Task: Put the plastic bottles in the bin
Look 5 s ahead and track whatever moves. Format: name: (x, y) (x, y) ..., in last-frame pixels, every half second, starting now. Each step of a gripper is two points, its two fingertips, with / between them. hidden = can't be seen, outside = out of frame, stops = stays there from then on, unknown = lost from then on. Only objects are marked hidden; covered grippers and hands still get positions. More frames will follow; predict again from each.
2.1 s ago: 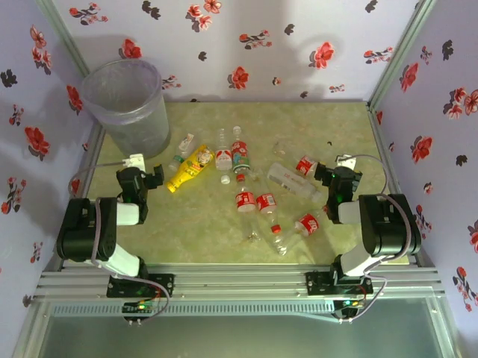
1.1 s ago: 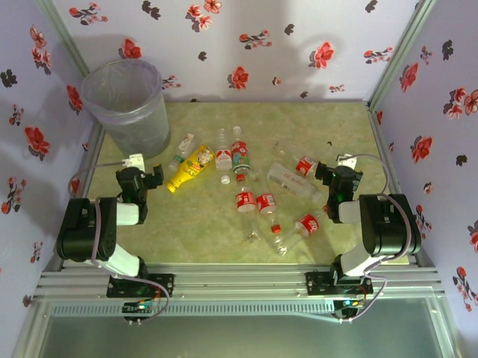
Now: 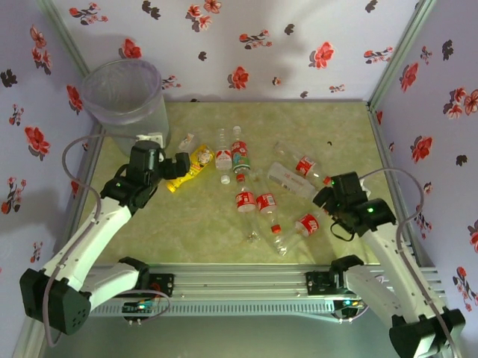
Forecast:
clear cola bottle with red label: (302, 230) (302, 230) (303, 230) (293, 214) (275, 188) (257, 162) (233, 131) (198, 88) (136, 69) (118, 66) (137, 77)
robot's left gripper: (155, 159)/(183, 156) (164, 161)/(191, 158) (171, 159)/(198, 157) (189, 150)/(214, 151) (241, 167)/(259, 176) (242, 165)/(263, 173) (245, 163)/(257, 168) (212, 117)/(224, 119) (128, 76)/(140, 73) (113, 77)/(123, 73) (134, 89)/(145, 87)
robot's right gripper: (322, 199)/(343, 217) (302, 211)/(319, 228) (305, 215)/(317, 227) (309, 188)/(321, 199) (272, 146)/(284, 153) (251, 141)/(262, 147) (246, 138)/(263, 146) (282, 121)/(301, 134) (281, 152)/(301, 164) (284, 161)/(306, 171) (284, 162)/(305, 172)

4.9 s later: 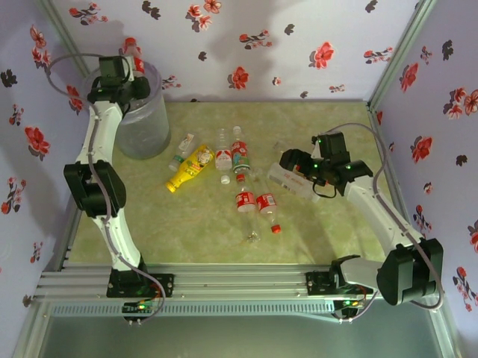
clear cola bottle with red label: (137, 76) (140, 83) (142, 104) (141, 117) (140, 122) hidden hidden hidden hidden hidden hidden
clear cola bottle with red label: (300, 162) (300, 162) (300, 162) (300, 162) (300, 162) (304, 159) (306, 156) (288, 144) (258, 144) (243, 151) (242, 150)
robot's left gripper: (132, 88)/(143, 86) (136, 94)/(148, 92) (131, 96)/(153, 93) (129, 96)/(151, 93) (108, 86)/(136, 83) (129, 129)/(155, 123) (167, 151)/(188, 143) (213, 149)/(230, 142) (234, 147)/(250, 142) (238, 145)/(252, 140) (241, 145)/(250, 141)
robot's right gripper: (284, 161)/(306, 172) (284, 163)/(306, 173) (284, 163)/(306, 174) (298, 157)/(324, 165) (301, 166)/(326, 164) (301, 171)/(322, 168) (304, 173)/(317, 171) (292, 152)/(305, 150) (252, 168)/(262, 167) (241, 171)/(250, 171) (239, 171)/(248, 172)

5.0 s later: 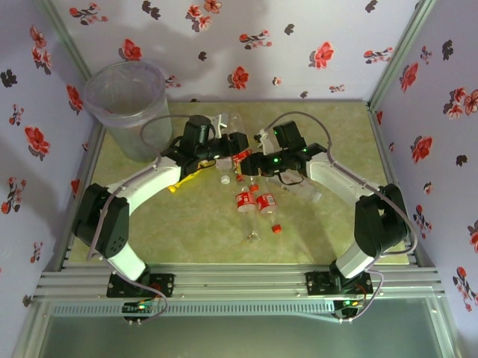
clear cola bottle with red label: (242, 151) (243, 148) (175, 94) (112, 62) (103, 75) (127, 88) (138, 99) (140, 115) (142, 126) (141, 129) (140, 131)
robot's left gripper: (241, 145)/(250, 141) (241, 139)/(249, 136) (191, 73)/(201, 71) (93, 51)/(104, 45) (89, 68)/(98, 61) (124, 83)/(133, 77) (136, 99)/(144, 94) (132, 103)/(151, 94) (125, 96)/(148, 87) (103, 75)/(132, 65) (136, 117)/(160, 109)
robot's right gripper: (239, 171)/(248, 171) (245, 167)/(260, 169) (274, 166)/(293, 169) (279, 165)/(300, 169) (282, 166)/(303, 169) (284, 167)/(305, 170) (284, 168)/(305, 172) (286, 168)/(308, 171) (294, 178)/(319, 180) (292, 188)/(318, 186) (291, 194)/(313, 191)

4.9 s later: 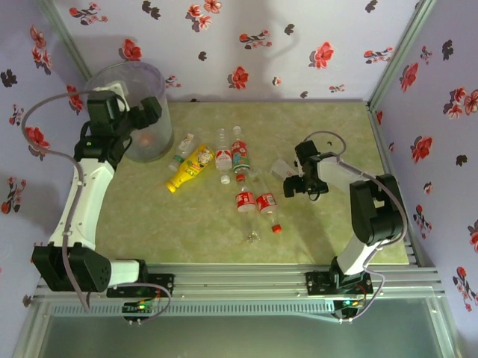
frosted bottle with white cap: (294, 180) (294, 173) (294, 166) (267, 156) (257, 154) (241, 137) (217, 110) (190, 88) (153, 87) (116, 86) (139, 102)
robot's left gripper: (128, 112)/(153, 102) (165, 134)/(188, 126) (211, 145)/(230, 137) (242, 149)/(259, 142) (250, 149)/(262, 143) (251, 147)/(261, 142) (244, 119)/(254, 116) (169, 74)/(182, 70) (80, 73)/(92, 63) (101, 86)/(111, 77) (130, 102)/(141, 95)
robot's right gripper: (291, 193)/(314, 191) (292, 193)/(309, 192) (287, 182)/(301, 182) (257, 171)/(268, 172) (248, 169)/(258, 171) (245, 168)/(259, 171) (270, 157)/(287, 161) (285, 170)/(305, 176) (286, 173)/(307, 178) (287, 175)/(308, 180) (288, 177)/(310, 182)

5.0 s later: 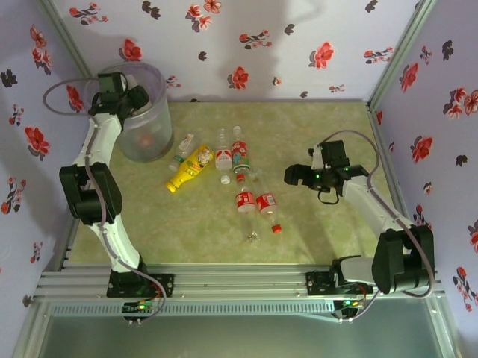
frosted bottle with white cap: (139, 102) (141, 109) (144, 112) (146, 114) (146, 114) (149, 115) stops
clear cola bottle with red label: (265, 200) (265, 200) (265, 200) (265, 200) (266, 200) (269, 199) (273, 190) (264, 173) (253, 165) (249, 164) (248, 160)
robot's left gripper: (130, 102)/(141, 95) (130, 108)/(149, 98) (124, 101)/(147, 90) (107, 83)/(134, 71) (158, 127)/(182, 119) (185, 164)/(207, 155) (196, 180)/(215, 169) (217, 169)/(231, 158) (245, 160)/(255, 152) (251, 158)/(257, 153) (247, 151)/(252, 146)
robot's right gripper: (288, 177)/(310, 182) (289, 177)/(311, 181) (289, 178)/(311, 182) (268, 197)/(286, 196) (263, 202)/(279, 201) (263, 208)/(281, 207) (267, 205)/(281, 204) (261, 178)/(273, 177) (248, 179)/(256, 178) (245, 180)/(253, 181) (251, 174)/(267, 175)

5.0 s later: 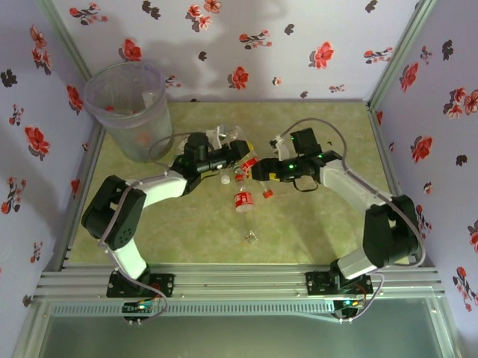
clear cola bottle with red label: (248, 160) (199, 131) (151, 101) (102, 71) (116, 83) (129, 94) (138, 106) stops
robot's left gripper: (247, 151)/(252, 147) (210, 94)/(215, 90) (113, 44)/(119, 38) (89, 62)/(95, 54) (113, 74)/(121, 67) (132, 86)/(141, 82) (139, 101)/(147, 98) (135, 108)/(158, 100) (123, 94)/(149, 86) (112, 100)/(140, 90) (159, 141)/(182, 132)
robot's right gripper: (251, 175)/(266, 176) (273, 172)/(292, 174) (276, 172)/(296, 175) (279, 174)/(299, 177) (282, 175)/(302, 178) (283, 176)/(304, 179) (284, 176)/(305, 179) (285, 178)/(306, 180) (285, 178)/(307, 182) (250, 212)/(272, 211) (243, 222)/(263, 221)

